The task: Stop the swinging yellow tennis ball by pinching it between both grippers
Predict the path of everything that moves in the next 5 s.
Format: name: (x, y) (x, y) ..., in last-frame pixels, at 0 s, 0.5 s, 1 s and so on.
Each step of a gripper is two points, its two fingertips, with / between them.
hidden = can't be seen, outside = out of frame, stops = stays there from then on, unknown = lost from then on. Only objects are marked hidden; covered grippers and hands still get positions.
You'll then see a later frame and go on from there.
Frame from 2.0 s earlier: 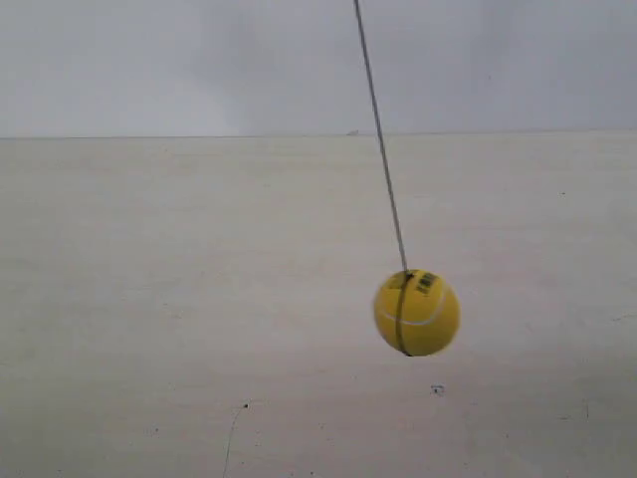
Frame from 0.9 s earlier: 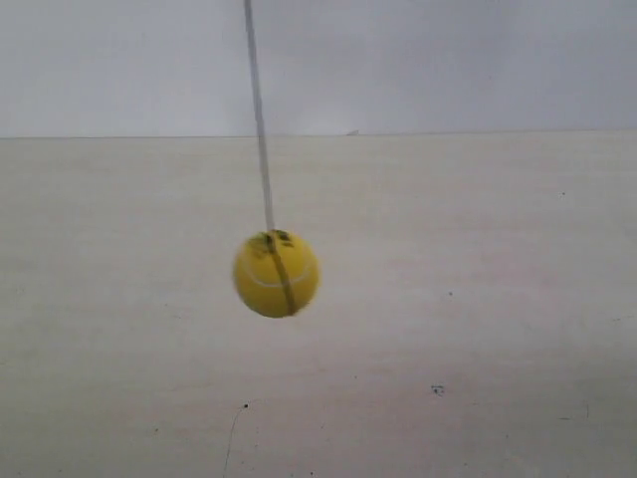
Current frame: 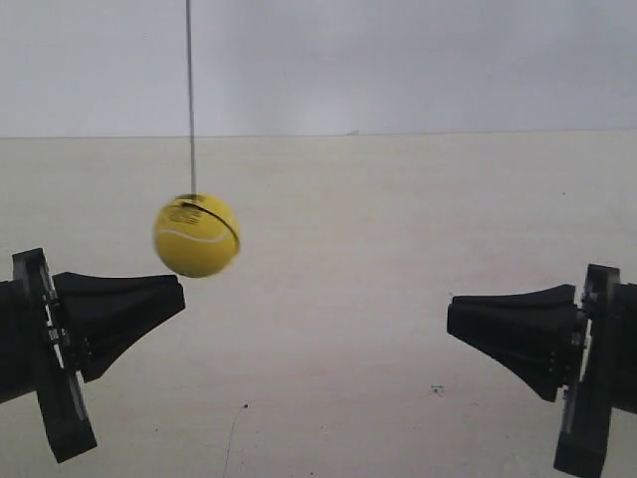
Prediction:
yellow tennis ball: (196, 236) (212, 217) (328, 237) (273, 316) (312, 343) (324, 276) (316, 294) (304, 308) (306, 314) (314, 314) (317, 315)
robot's left gripper: (178, 288)/(180, 292) (179, 290)/(181, 294) (179, 290)/(181, 294) (181, 292)/(184, 297) (225, 334)/(226, 340) (228, 327)/(229, 333) (246, 311)/(248, 317) (253, 319)/(254, 324) (256, 309)/(257, 315) (278, 325)/(279, 331) (278, 325)/(279, 330)
robot's right gripper: (449, 314)/(449, 314) (370, 319)/(370, 319) (367, 284)/(367, 284) (363, 292)/(363, 292) (349, 329)/(349, 329) (346, 328)/(346, 328) (346, 326)/(346, 326) (346, 326)/(346, 326) (346, 326)/(346, 326) (353, 323)/(353, 323) (353, 323)/(353, 323)

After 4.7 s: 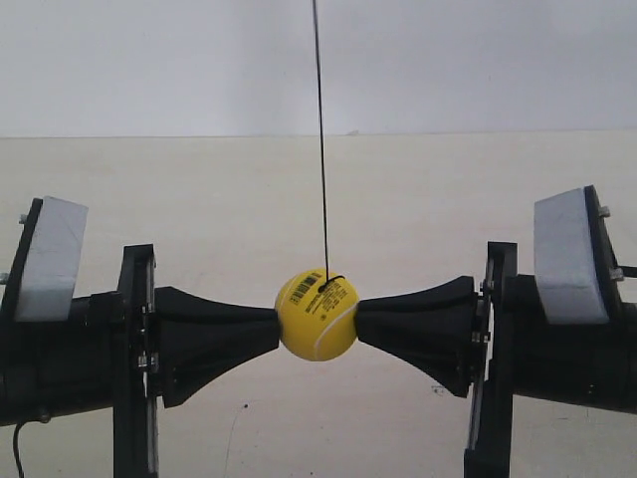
yellow tennis ball: (317, 315) (317, 315) (317, 315) (317, 315) (316, 315) (311, 325) (298, 358) (301, 363) (304, 368) (313, 348) (309, 364)
robot's left gripper: (278, 325)/(279, 330) (278, 325)/(279, 330) (278, 325)/(279, 330) (278, 325)/(279, 330) (278, 325)/(279, 330) (253, 289)/(256, 293) (220, 280)/(223, 282) (136, 258)/(140, 259) (26, 180)/(30, 181) outside outside
robot's right gripper: (353, 323)/(353, 323) (352, 322)/(352, 322) (352, 322)/(352, 322) (352, 322)/(352, 322) (352, 322)/(352, 322) (383, 291)/(383, 291) (417, 282)/(417, 282) (494, 254)/(494, 254) (590, 216)/(590, 216) outside outside

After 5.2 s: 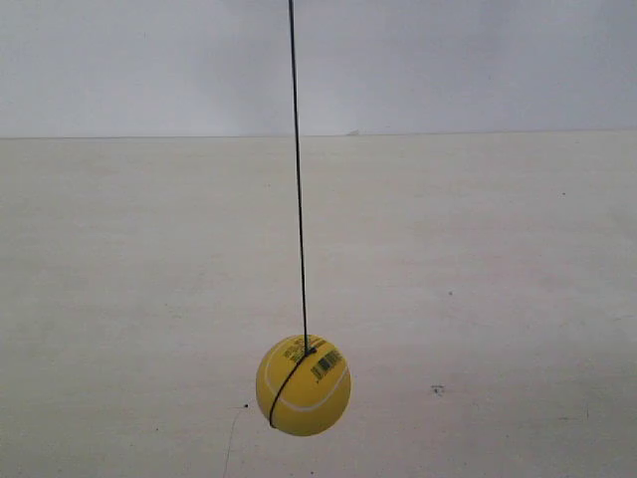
yellow tennis ball: (303, 385) (311, 360) (303, 369) (302, 369) (315, 378) (310, 381) (307, 387) (306, 397) (306, 402) (309, 394) (307, 412)

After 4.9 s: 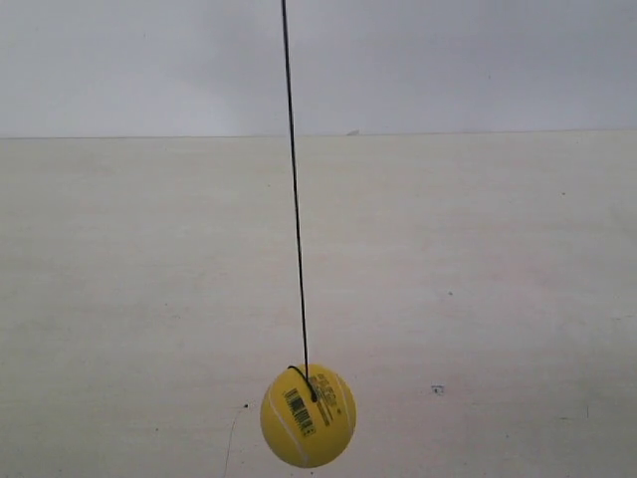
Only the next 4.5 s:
yellow tennis ball: (308, 415) (304, 398) (309, 405) (308, 403) (309, 414) (312, 425) (317, 430) stops

